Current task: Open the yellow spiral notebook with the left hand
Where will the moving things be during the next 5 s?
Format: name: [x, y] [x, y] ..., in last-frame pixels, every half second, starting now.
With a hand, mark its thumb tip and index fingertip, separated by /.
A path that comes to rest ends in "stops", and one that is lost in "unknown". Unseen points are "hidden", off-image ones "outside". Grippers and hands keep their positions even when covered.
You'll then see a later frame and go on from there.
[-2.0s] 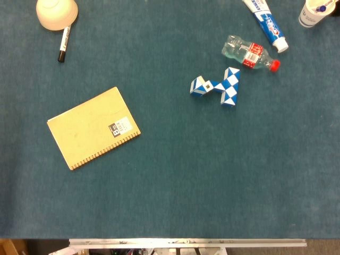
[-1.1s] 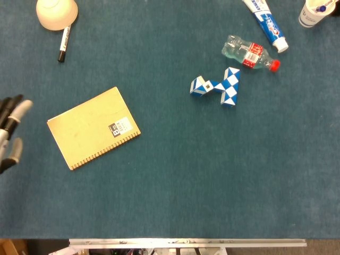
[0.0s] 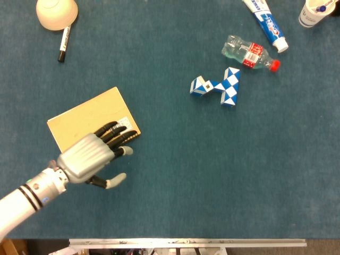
yellow spiral notebook: [94, 128] [94, 128] [94, 128] [92, 127] [79, 121] [66, 115] [66, 115] [66, 115] [67, 116] [76, 120] [89, 124]
left robot hand: [125, 175]/[131, 152] [134, 168]/[139, 147] [134, 165]/[135, 143] [130, 159]/[131, 139] [119, 144]/[119, 124] [97, 123]/[93, 102] [59, 119]/[52, 98] [31, 127]/[19, 118] [37, 136]/[25, 127] [49, 148]/[38, 139] [68, 161]/[59, 152]

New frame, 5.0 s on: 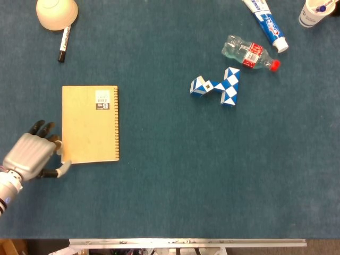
yellow spiral notebook: [90, 124] [98, 125] [99, 125] [99, 125] [99, 125] [99, 125] [99, 125] [101, 124] [110, 120] [120, 115] [123, 114]
left robot hand: [70, 162]/[60, 152] [79, 162]/[71, 149] [42, 142]/[59, 113] [50, 138]/[77, 113] [65, 140]/[93, 118] [73, 138]/[101, 119] [71, 140]/[99, 119] [78, 140]/[106, 119] [88, 136]/[114, 116] [97, 131]/[119, 112] [103, 127]/[116, 119]

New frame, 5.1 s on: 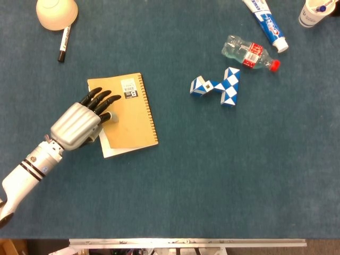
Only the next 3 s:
yellow spiral notebook: [123, 114] [83, 113] [60, 116] [74, 120] [86, 123] stops
left robot hand: [104, 126]/[115, 120] [63, 123]/[74, 114] [66, 128]/[76, 123] [111, 142]/[125, 139] [112, 142]/[135, 128] [47, 127]/[61, 98] outside

